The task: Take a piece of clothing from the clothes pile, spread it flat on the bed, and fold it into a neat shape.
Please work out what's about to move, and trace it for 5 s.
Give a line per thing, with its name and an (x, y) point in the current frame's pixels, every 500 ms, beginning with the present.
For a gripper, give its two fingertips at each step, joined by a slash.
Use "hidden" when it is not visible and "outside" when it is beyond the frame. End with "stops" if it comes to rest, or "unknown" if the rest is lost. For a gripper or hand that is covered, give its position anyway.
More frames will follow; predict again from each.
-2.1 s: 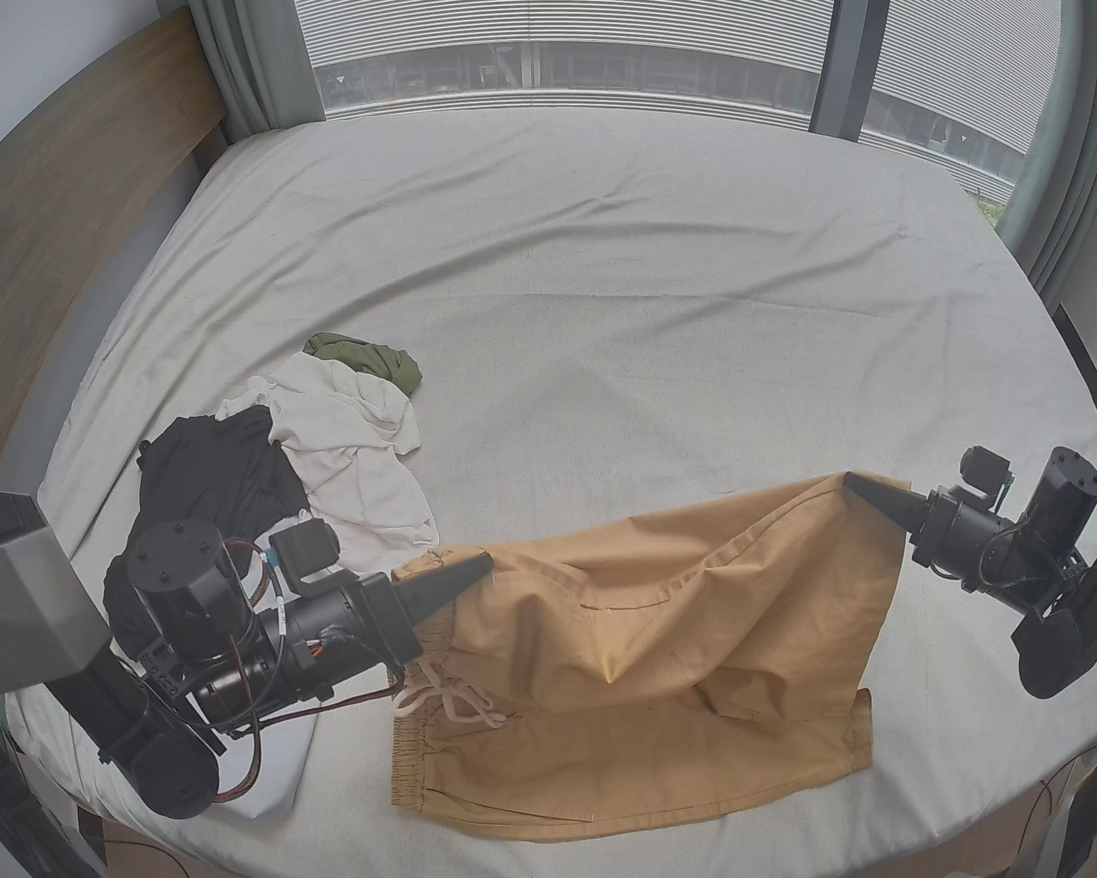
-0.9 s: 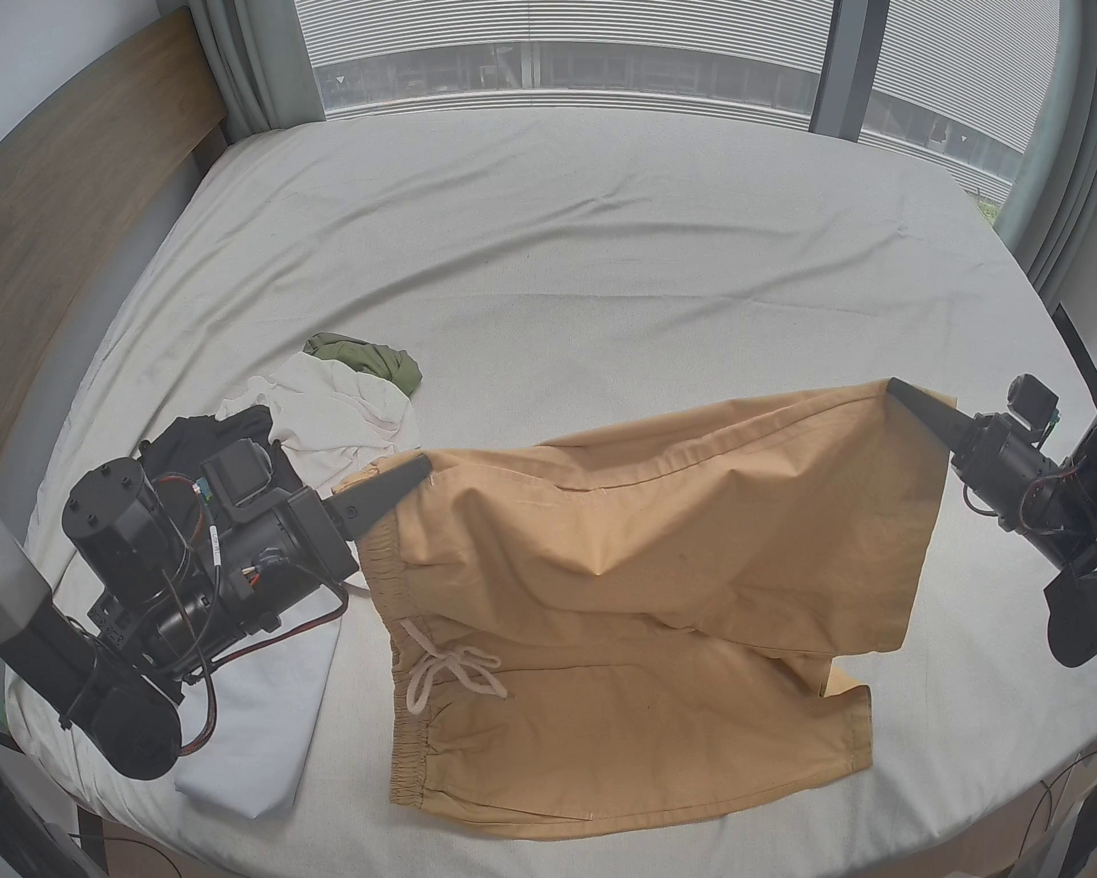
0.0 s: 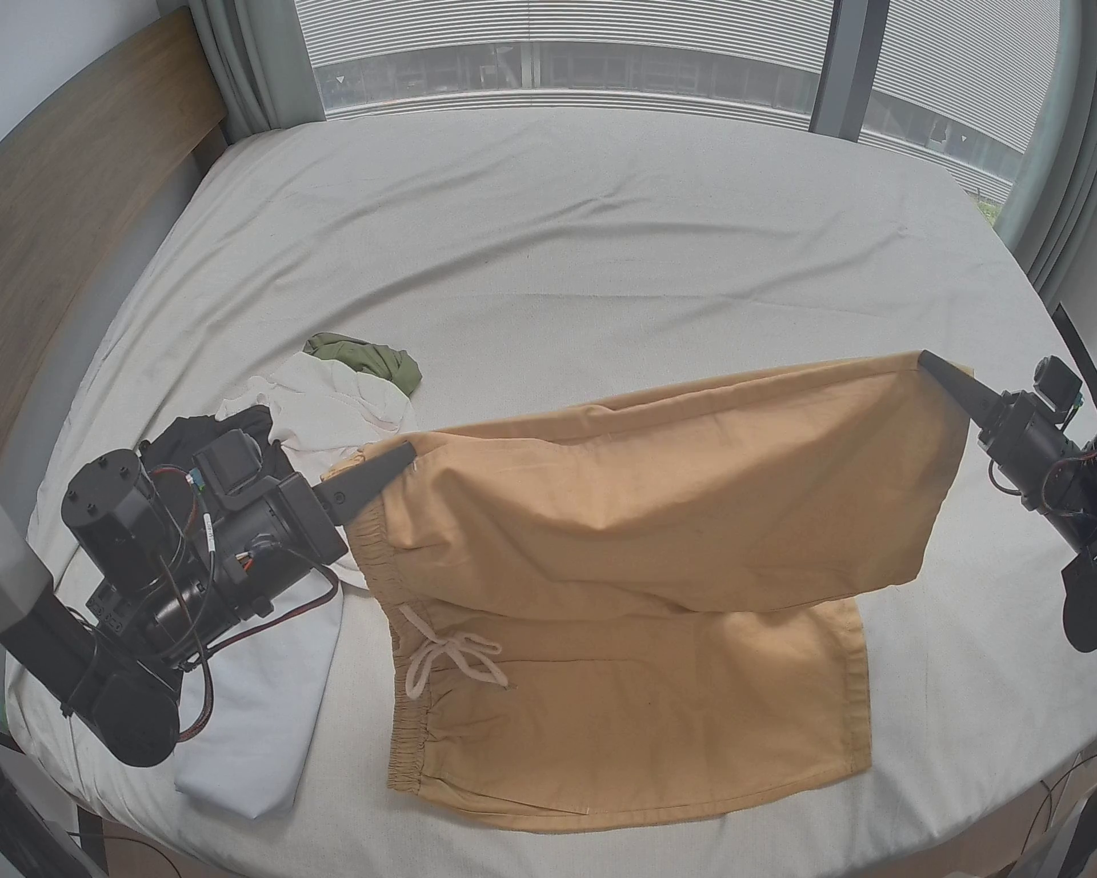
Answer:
tan drawstring shorts: (660, 593) (656, 587) (655, 587) (648, 580) (646, 577) (644, 575) (643, 573) (640, 573) (636, 575) (630, 587) (627, 592)
robot's left gripper: (402, 447)/(405, 445) (393, 435)/(396, 434) (394, 436)/(396, 435) (407, 430)/(410, 429) (402, 415)/(405, 414) (410, 403)/(414, 402) (408, 398)/(412, 396) (401, 401)/(404, 400) (383, 410)/(435, 386) (375, 462)/(428, 437) (334, 539)/(383, 527)
robot's right gripper: (930, 350)/(930, 350) (932, 353)/(933, 354) (927, 357)/(927, 358) (910, 342)/(910, 342) (891, 337)/(892, 338) (869, 342)/(870, 343) (852, 335)/(853, 336) (842, 330)/(843, 331) (832, 328)/(848, 342) (840, 387)/(864, 394) (860, 448)/(885, 448)

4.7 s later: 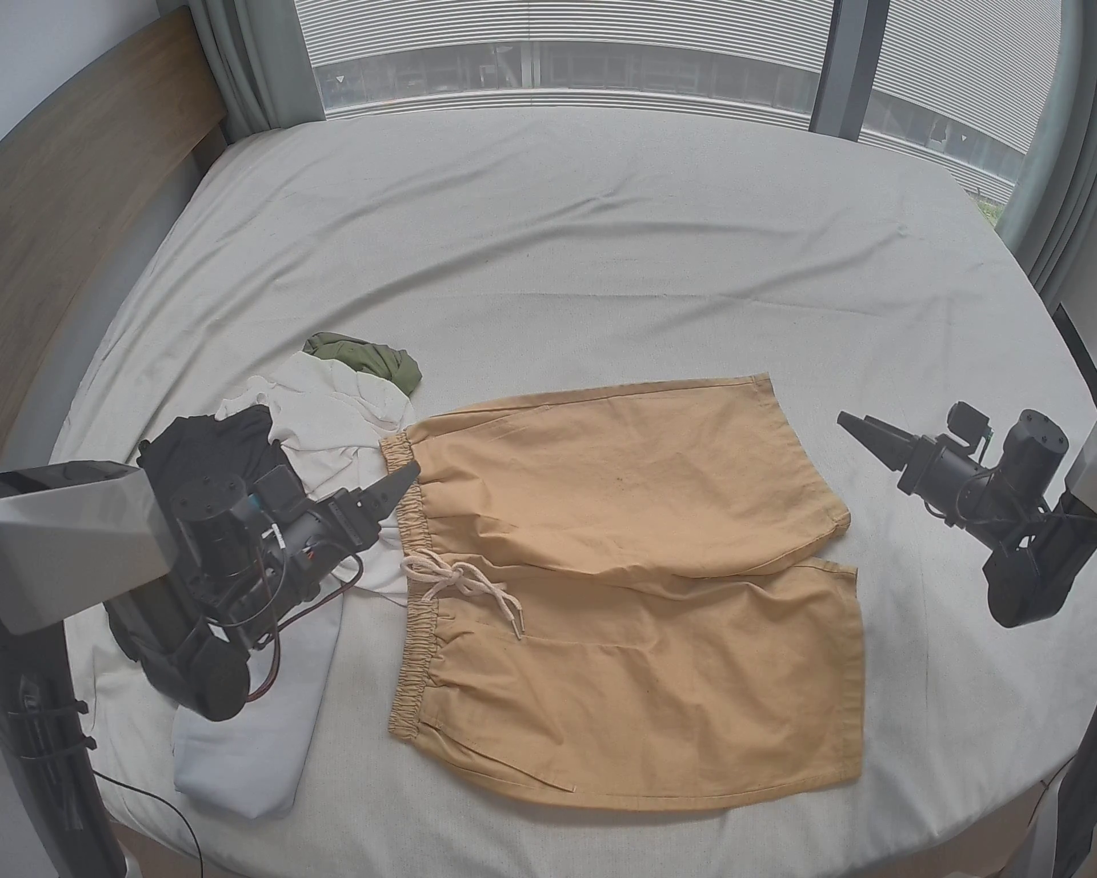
robot's left gripper: (356, 496)/(409, 472) (325, 575)/(375, 577) (335, 653)/(386, 671) (359, 699)/(411, 714) (372, 724)/(424, 735) (389, 730)/(442, 741) (414, 724)/(422, 725) (413, 720)/(417, 720) (414, 718)/(417, 719) (414, 723)/(418, 724) (416, 728)/(420, 728)
robot's right gripper: (847, 418)/(872, 420) (869, 452)/(894, 451) (873, 453)/(898, 452) (872, 453)/(897, 452) (871, 454)/(896, 454) (870, 455)/(895, 454) (870, 456)/(895, 456) (868, 474)/(894, 474) (844, 582)/(877, 570) (839, 678)/(877, 651) (841, 744)/(879, 723)

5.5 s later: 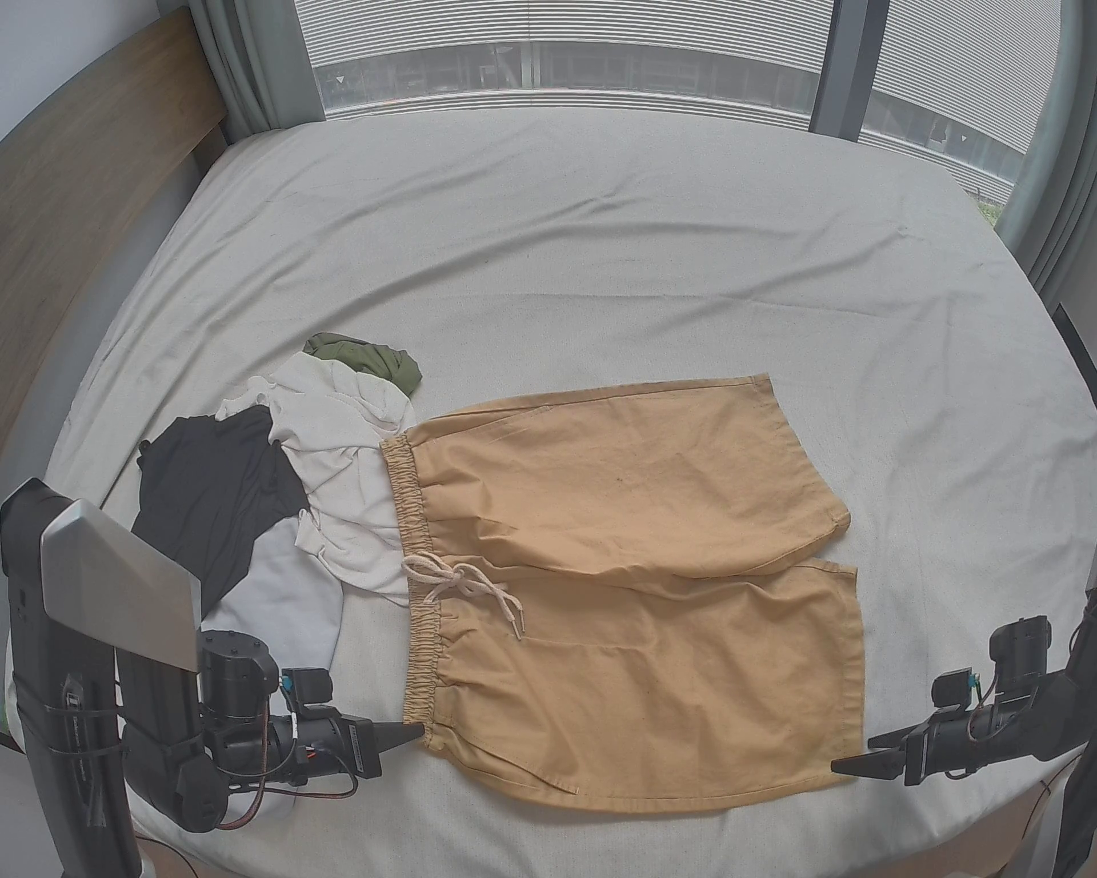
robot's left gripper: (417, 729)/(421, 730) (419, 730)/(423, 731) (419, 730)/(423, 731) (419, 732)/(422, 733) (419, 733)/(422, 734) (418, 732)/(422, 733) (413, 760)/(417, 761) (398, 771)/(402, 772) (401, 779)/(405, 781) (406, 731)/(410, 733) (417, 686)/(421, 687)
robot's right gripper: (834, 763)/(871, 740) (824, 781)/(861, 761) (837, 775)/(841, 773) (838, 776)/(840, 774) (819, 775)/(857, 755) (837, 766)/(839, 765) (835, 785)/(837, 784) (839, 804)/(841, 802) (841, 802)/(843, 800) (845, 717)/(847, 716) (852, 629)/(853, 628)

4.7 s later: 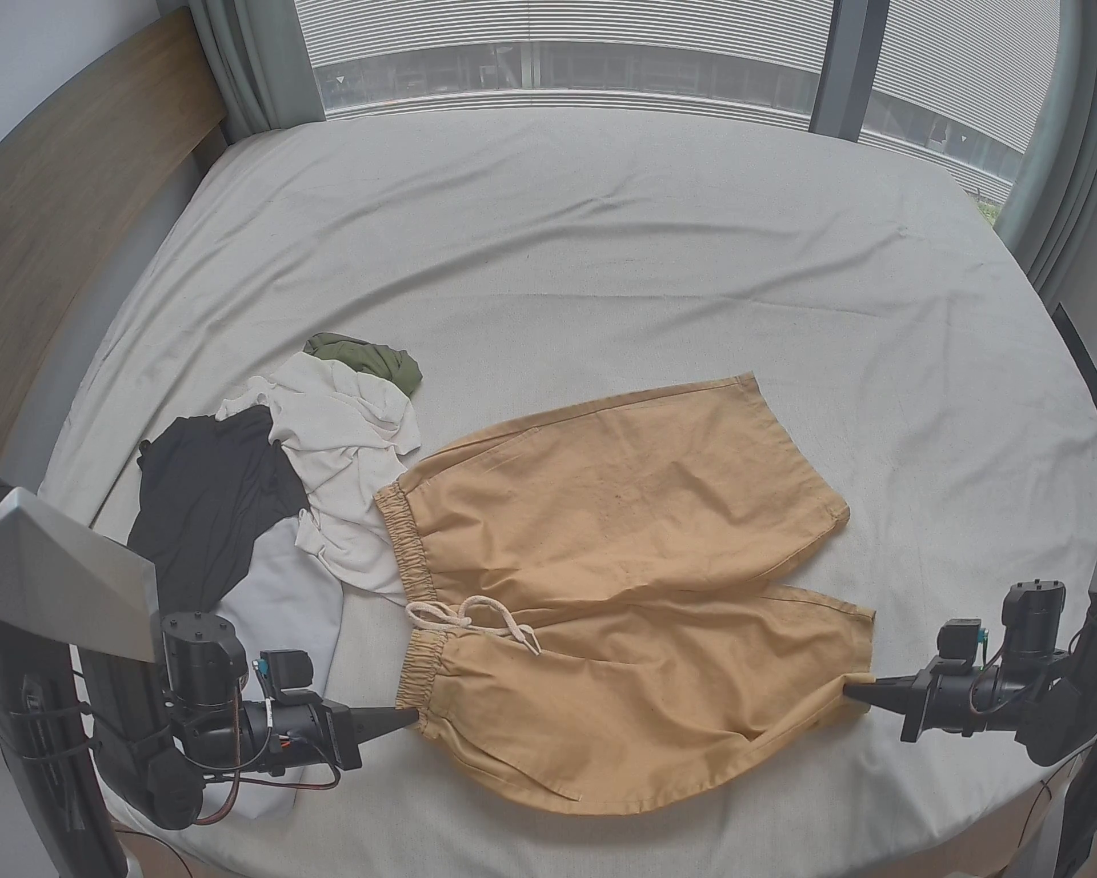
tan drawstring shorts: (629, 593) (629, 571) (633, 548) (635, 536) (638, 526) (636, 516) (632, 508) (630, 502) stops
robot's left gripper: (413, 711)/(416, 712) (414, 657)/(418, 657) (410, 599)/(413, 598) (408, 568)/(411, 566) (407, 564)/(410, 563) (397, 538)/(400, 536) (397, 530)/(399, 527) (379, 514)/(381, 511) (379, 513)/(382, 510) (373, 503)/(376, 501) (375, 503)/(378, 500)
robot's right gripper: (848, 679)/(850, 678) (851, 611)/(853, 610) (853, 570)/(855, 570) (855, 523)/(856, 523) (853, 447)/(854, 447) (835, 396)/(837, 397) (811, 371)/(812, 371) (790, 347)/(792, 348) (769, 345)/(770, 346) stops

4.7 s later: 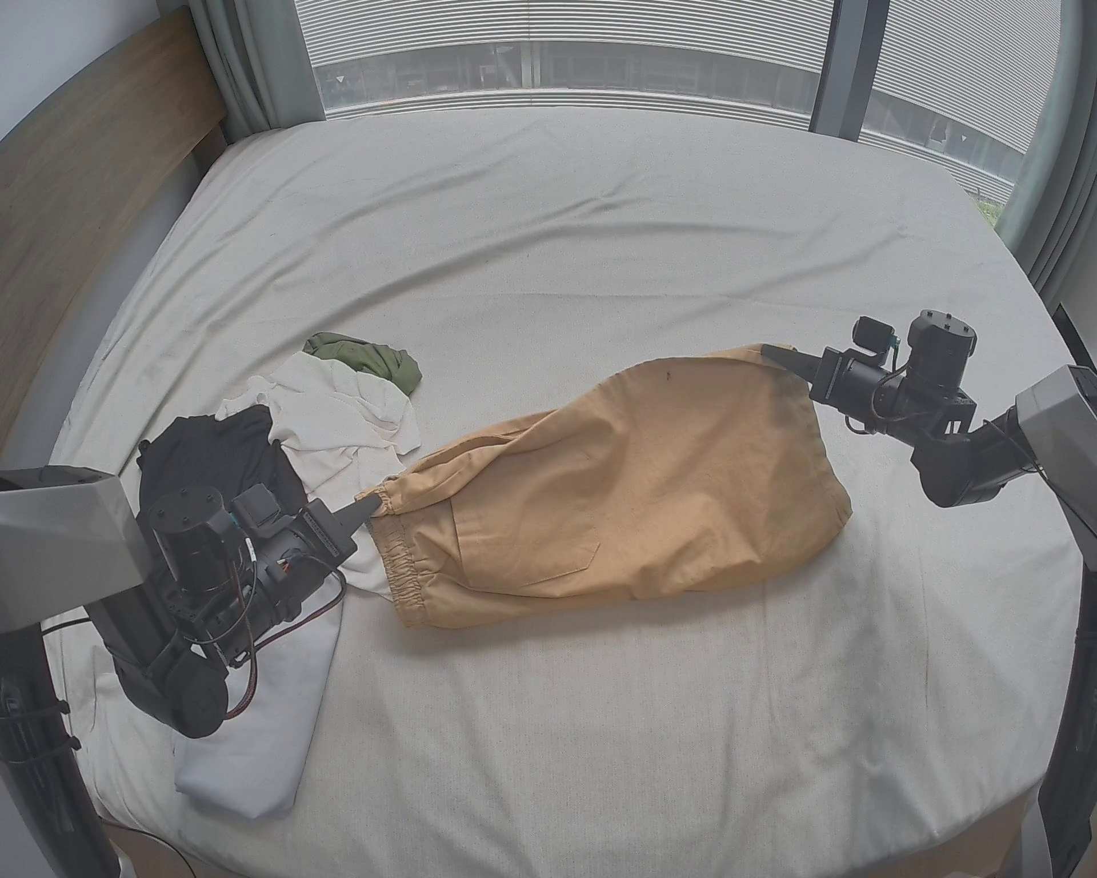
tan drawstring shorts: (626, 494) (619, 503) (614, 511) (614, 511) (614, 511) (614, 511) (614, 511) (614, 511) (614, 511) (614, 515) (615, 521)
robot's left gripper: (373, 501)/(376, 498) (375, 504)/(379, 501) (343, 499)/(384, 457) (358, 507)/(399, 470) (367, 534)/(424, 534) (355, 528)/(421, 541) (356, 541)/(421, 553) stops
robot's right gripper: (766, 346)/(768, 346) (765, 345)/(767, 346) (748, 329)/(785, 336) (774, 390)/(809, 399) (821, 437)/(845, 446) (811, 502)/(839, 511) (807, 547)/(839, 555) (775, 536)/(810, 541) (740, 508)/(778, 517) (758, 520)/(761, 521) (759, 544)/(763, 544)

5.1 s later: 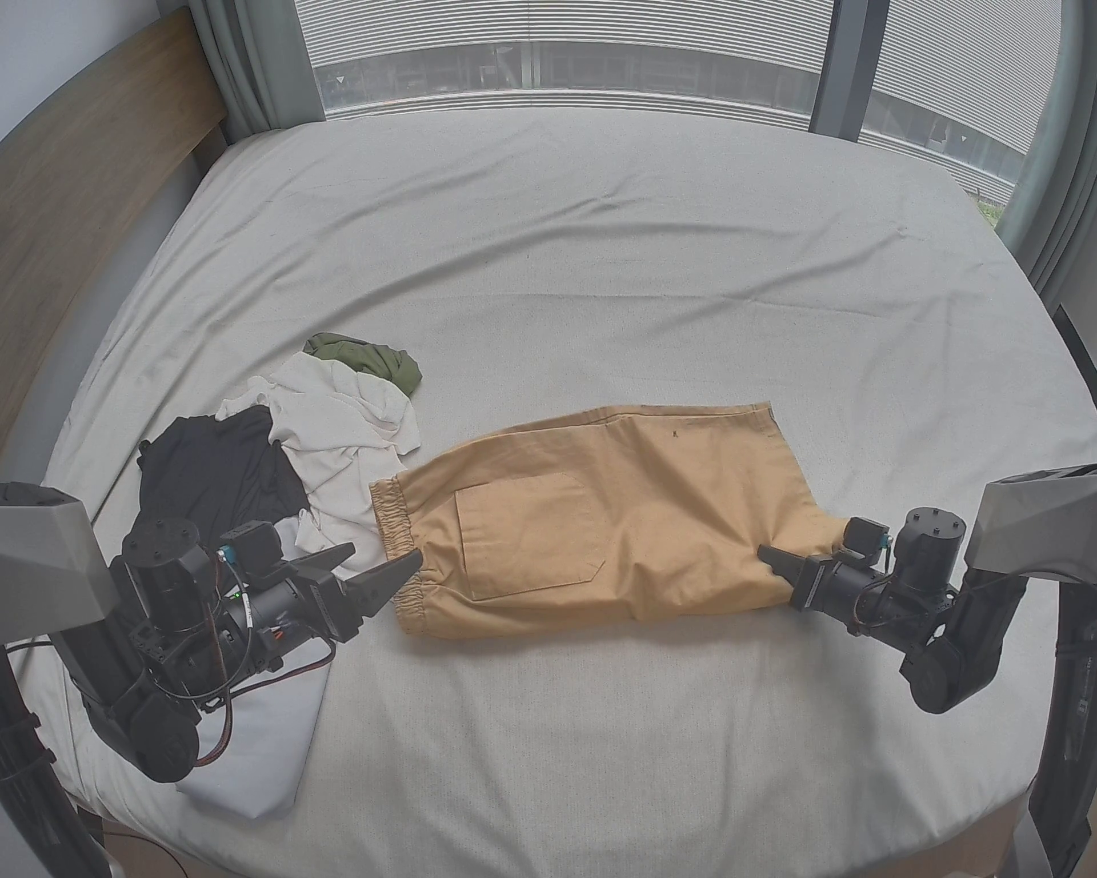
tan drawstring shorts: (619, 525) (650, 557) (689, 594) (710, 612) stops
robot's left gripper: (352, 546)/(417, 555) (352, 547)/(417, 556) (355, 552)/(419, 561) (356, 555)/(421, 565) (363, 567)/(427, 577) (383, 597)/(448, 609) (429, 632)/(492, 639) (459, 657)/(522, 659) (490, 649)/(550, 643) (519, 631)/(574, 613) (533, 631)/(582, 604)
robot's right gripper: (764, 546)/(767, 546) (799, 604)/(802, 603) (842, 644)/(845, 644) (875, 640)/(881, 640) (889, 603)/(936, 605) (884, 530)/(932, 527) (852, 533)/(900, 523) (847, 538)/(895, 527) (839, 549)/(887, 537) (829, 558)/(878, 546) (824, 565)/(873, 552)

